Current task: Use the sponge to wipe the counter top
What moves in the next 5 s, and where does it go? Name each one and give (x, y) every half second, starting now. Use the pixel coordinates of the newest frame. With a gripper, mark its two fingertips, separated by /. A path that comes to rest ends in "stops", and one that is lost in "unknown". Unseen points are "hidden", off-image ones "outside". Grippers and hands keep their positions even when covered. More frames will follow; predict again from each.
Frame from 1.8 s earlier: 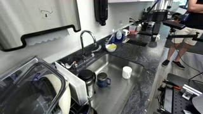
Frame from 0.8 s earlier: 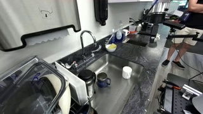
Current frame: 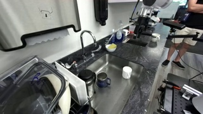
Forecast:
gripper: (138, 38)/(135, 39) (133, 38)/(129, 39) (132, 37)/(128, 38) (130, 38)/(126, 38) (126, 40)/(121, 40) (124, 42)/(118, 42) (123, 44)/(117, 44) (121, 44)/(115, 44) (120, 46)/(114, 45) (119, 47)/(115, 47) (117, 47)/(116, 47)

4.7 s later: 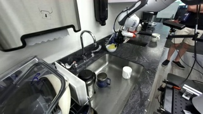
yellow sponge: (112, 47) (112, 46) (111, 45) (111, 44) (111, 41) (116, 37) (127, 36) (130, 38) (130, 40) (131, 44) (129, 47)
gripper: (118, 47)/(116, 47) (116, 46)/(116, 46) (115, 45)/(115, 45) (115, 43)/(114, 43) (114, 39)/(114, 39) (120, 35)/(119, 35) (133, 32)/(132, 32) (134, 35)/(134, 36) (133, 37)/(132, 37) (134, 41)/(134, 41) (133, 44)/(132, 44)

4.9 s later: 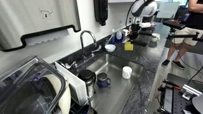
yellow sponge: (129, 46) (130, 51) (130, 52) (129, 52) (129, 53) (132, 55) (135, 54) (136, 52) (138, 51) (133, 51) (131, 53)
gripper: (133, 43)/(132, 44) (134, 49)/(133, 49) (134, 50)/(134, 50) (134, 50)/(133, 50) (134, 51)/(133, 51) (136, 54)/(136, 55) (140, 53)/(139, 53) (145, 51)/(144, 51) (142, 50)/(142, 51) (136, 51)/(136, 51) (134, 52)/(134, 53)

